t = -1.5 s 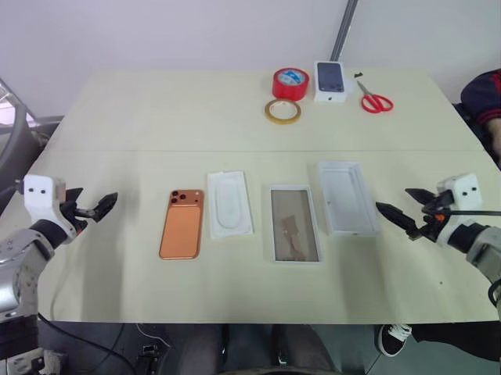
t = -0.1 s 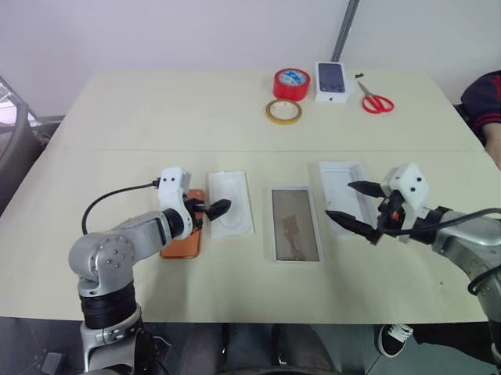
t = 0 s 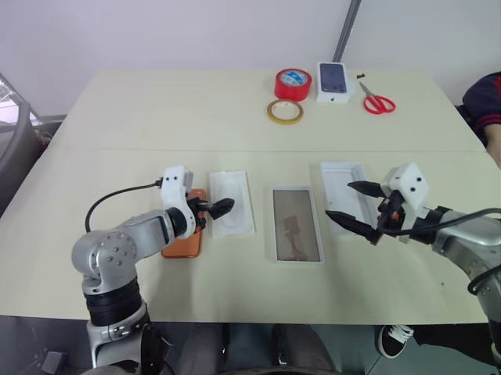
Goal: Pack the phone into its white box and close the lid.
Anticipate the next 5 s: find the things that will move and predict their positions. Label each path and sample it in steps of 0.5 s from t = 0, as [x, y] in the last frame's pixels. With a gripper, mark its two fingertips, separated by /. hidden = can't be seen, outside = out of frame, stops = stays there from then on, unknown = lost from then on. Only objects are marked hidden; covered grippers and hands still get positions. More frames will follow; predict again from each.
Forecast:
white moulded insert tray: [230, 203] [225, 191] [220, 178] [218, 168] [235, 183] [252, 197] [255, 200] stops
white box base with brown interior: [295, 223] [292, 222] [289, 221] [271, 218] [264, 211] [257, 203] stops
left gripper: [234, 201]/[228, 205] [222, 191]/[217, 195] [210, 181]/[207, 185] [207, 168]/[205, 173] [228, 175]/[226, 180] [250, 182]/[246, 187] [211, 195]/[195, 186] [198, 218]/[181, 200] [161, 220]/[155, 226] [190, 226]/[183, 231] [192, 223]/[186, 227]
right gripper: [326, 212]/[348, 184] [309, 232]/[323, 214] [293, 253]/[299, 244] [276, 253]/[280, 245] [282, 231]/[289, 216] [288, 209]/[297, 188] [260, 189]/[263, 181] [247, 192]/[249, 188] [210, 208]/[211, 205] [196, 227]/[197, 223] [202, 225]/[203, 222]

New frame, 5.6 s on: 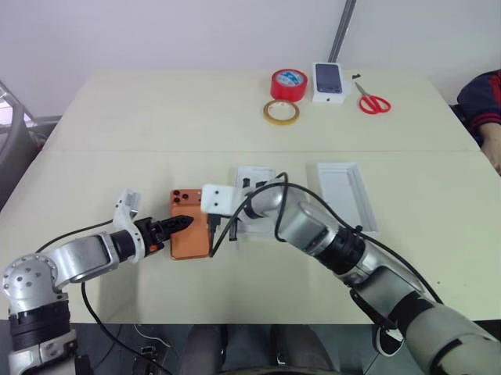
orange phone: [190, 223] [209, 215] [237, 199] [253, 196] [257, 200] [263, 203] [294, 214] [331, 231] stops
white box base with brown interior: [255, 202] [255, 202] [255, 202] [256, 202] [258, 202] [264, 204] [294, 215] [332, 232] stops
white box lid with orange phone picture: [348, 198] [348, 198] [348, 198] [348, 198] [348, 198] [349, 198] [359, 201] [371, 200] [367, 201] [366, 198] [347, 194]
left gripper: [193, 219]/[189, 223] [205, 214]/[200, 218] [233, 198]/[228, 202] [237, 192]/[232, 195] [208, 189]/[204, 193] [234, 202]/[232, 205] [271, 213]/[269, 215] [304, 228]/[302, 230] [284, 223]/[282, 225] [260, 224]/[259, 226] [255, 220]/[253, 222]
right gripper: [208, 223]/[209, 220] [244, 204]/[245, 201] [299, 201]/[299, 199] [317, 199]/[318, 198] [303, 194]/[305, 192] [284, 204]/[285, 201] [310, 213]/[311, 210] [348, 227]/[349, 224] [354, 224]/[361, 219] [349, 212]/[363, 204] [336, 203]/[340, 204]

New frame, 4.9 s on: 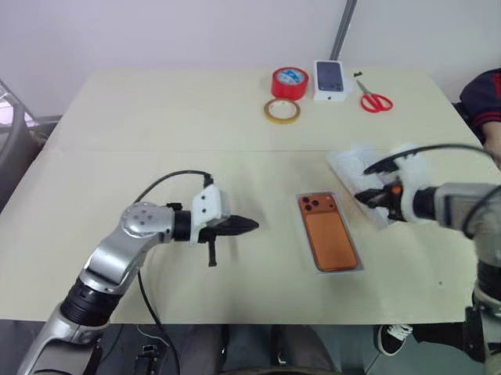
white box lid with orange phone picture: [366, 187] [270, 223] [302, 229] [321, 234] [324, 234] [334, 232] [337, 231] stops
left gripper: [259, 224]/[258, 227] [240, 202]/[237, 204] [288, 206]/[286, 209] [314, 214]/[312, 216] [287, 244]/[285, 246] [304, 235]/[302, 237] [308, 232]/[306, 234] [309, 230]/[306, 233] [310, 218]/[307, 221] [304, 209]/[302, 212] [302, 221]/[299, 223]
right gripper: [354, 196]/[358, 197] [263, 230]/[268, 234] [315, 214]/[322, 214] [354, 206]/[360, 204] [350, 221]/[351, 218] [355, 228]/[356, 224] [358, 232]/[359, 229] [359, 235]/[360, 232] [366, 227]/[367, 224] [373, 223]/[374, 221] [371, 232]/[372, 230]

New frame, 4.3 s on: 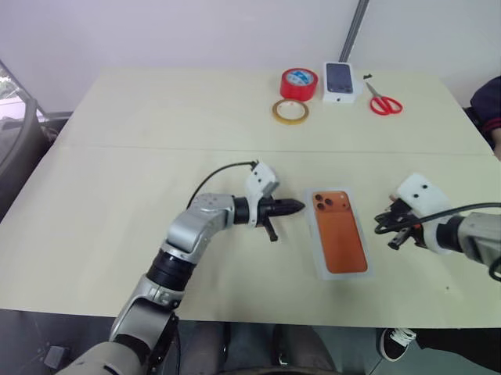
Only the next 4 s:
left gripper: [305, 205]/[303, 207] [303, 217]/[300, 219] [300, 229]/[298, 230] [303, 240]/[300, 242] [318, 243]/[315, 245] [318, 236]/[316, 238] [314, 233]/[312, 235] [318, 209]/[316, 212] [317, 205]/[315, 207]
right gripper: [374, 220]/[375, 217] [372, 228]/[373, 226] [370, 237]/[371, 235] [369, 244]/[370, 242] [372, 244]/[372, 242] [372, 244]/[373, 241] [369, 242]/[370, 239] [368, 244]/[370, 241] [360, 246]/[361, 244]

